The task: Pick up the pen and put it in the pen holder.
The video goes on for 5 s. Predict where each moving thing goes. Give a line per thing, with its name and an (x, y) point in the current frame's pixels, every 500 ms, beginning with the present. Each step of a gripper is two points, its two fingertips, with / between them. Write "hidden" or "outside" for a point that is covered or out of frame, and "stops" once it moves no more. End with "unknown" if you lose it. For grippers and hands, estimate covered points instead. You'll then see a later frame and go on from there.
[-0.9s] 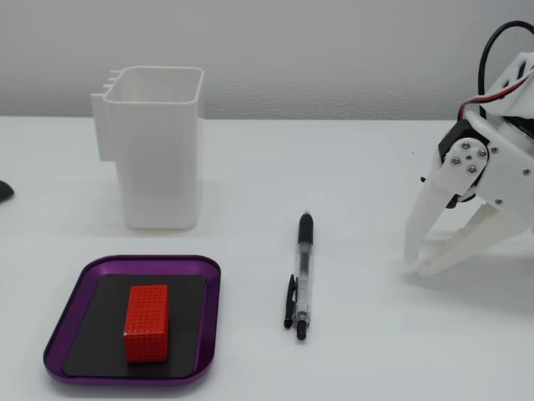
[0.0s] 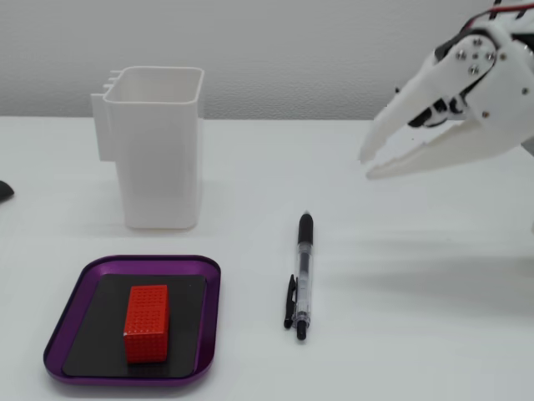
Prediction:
black and clear pen: (304, 275) (304, 275) (304, 275) (304, 275) (304, 275) (306, 276) (310, 277) (316, 275) (335, 262) (312, 153) (197, 12)
white robot gripper: (362, 162)/(368, 176) (323, 203)/(352, 217) (285, 244)/(336, 258) (272, 242)/(323, 258) (274, 255)/(323, 270) (283, 266)/(324, 276) (292, 276)/(325, 279) (300, 278)/(329, 278) (322, 263)/(347, 265) (335, 255)/(358, 257) outside

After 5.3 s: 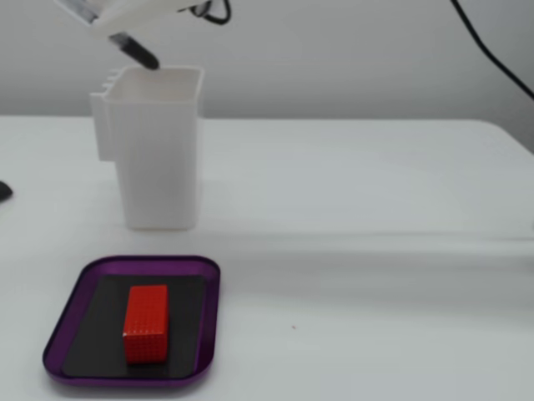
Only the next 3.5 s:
black and clear pen: (101, 27) (113, 60) (125, 95) (136, 130) (140, 144) stops
white robot gripper: (98, 21)/(95, 33) (114, 55)/(116, 72) outside outside outside (395, 248)/(407, 259) stops

